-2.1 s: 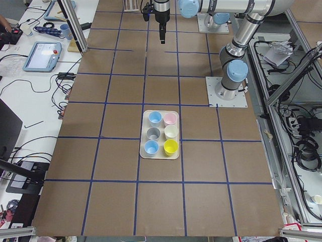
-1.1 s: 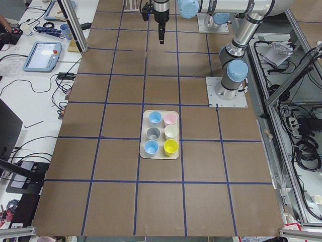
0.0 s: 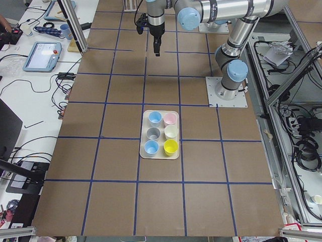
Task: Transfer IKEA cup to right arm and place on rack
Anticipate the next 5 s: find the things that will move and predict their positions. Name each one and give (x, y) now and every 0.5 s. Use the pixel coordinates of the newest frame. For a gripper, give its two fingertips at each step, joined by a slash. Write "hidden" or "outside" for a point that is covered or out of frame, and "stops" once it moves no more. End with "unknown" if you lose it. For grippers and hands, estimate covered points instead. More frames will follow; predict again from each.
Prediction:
light blue cup: (155, 119) (155, 119) (155, 119) (155, 119) (155, 119) (155, 119) (155, 119) (154, 114) (152, 108) (150, 102) hidden
robot's left gripper: (158, 56)/(159, 44) (155, 73)/(159, 60) (149, 91)/(156, 80) (145, 109)/(153, 99) (141, 118)/(149, 111) (143, 124)/(151, 116) (148, 125)/(155, 118) (150, 127)/(156, 120) (152, 122)/(152, 122) (146, 108)/(146, 108) (145, 69)/(145, 69)

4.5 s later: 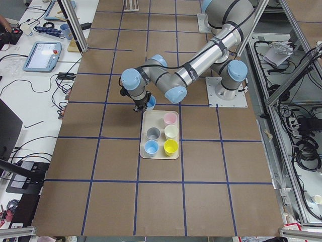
robot's left gripper: (146, 108)/(146, 107) (145, 68)/(145, 68) (151, 31)/(151, 31) (152, 12)/(152, 12) (151, 1)/(151, 1) outside outside outside outside outside outside

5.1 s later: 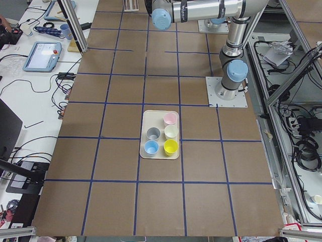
robot's left gripper: outside outside outside outside outside outside outside outside (161, 28)/(162, 11) (158, 50)/(161, 37) (152, 57)/(153, 46)

